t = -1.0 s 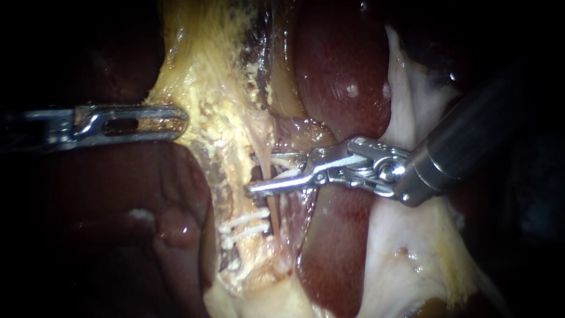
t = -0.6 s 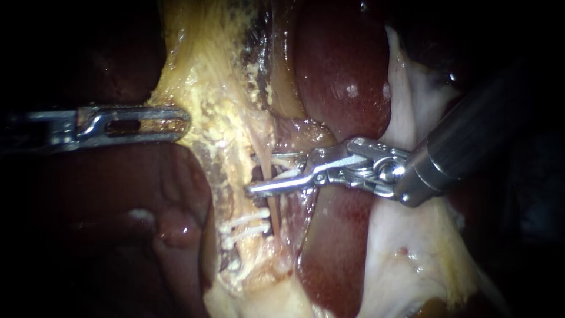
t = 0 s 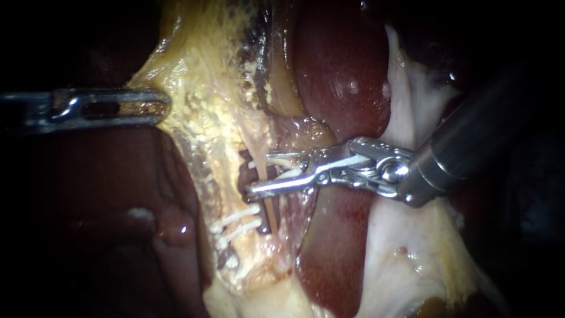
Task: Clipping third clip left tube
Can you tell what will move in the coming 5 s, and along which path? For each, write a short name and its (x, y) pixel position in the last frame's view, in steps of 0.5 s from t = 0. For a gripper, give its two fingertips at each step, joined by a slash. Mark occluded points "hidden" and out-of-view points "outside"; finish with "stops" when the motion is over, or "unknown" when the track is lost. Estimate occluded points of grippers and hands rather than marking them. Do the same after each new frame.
white surgical clip: (274, 171) (310, 158) (300, 163) (311, 164) (326, 155) (273, 176) (261, 178) (250, 183) (243, 191) (232, 199) (213, 207)
right gripper: (251, 157)/(247, 190) (282, 142)/(283, 178) (271, 146)/(271, 184) (287, 150)/(284, 187) (302, 140)/(299, 178) (248, 160)/(244, 202) (237, 163)/(233, 201) (229, 170)/(221, 207) (223, 178)/(215, 216) (212, 186)/(205, 224) (179, 198)/(189, 228)

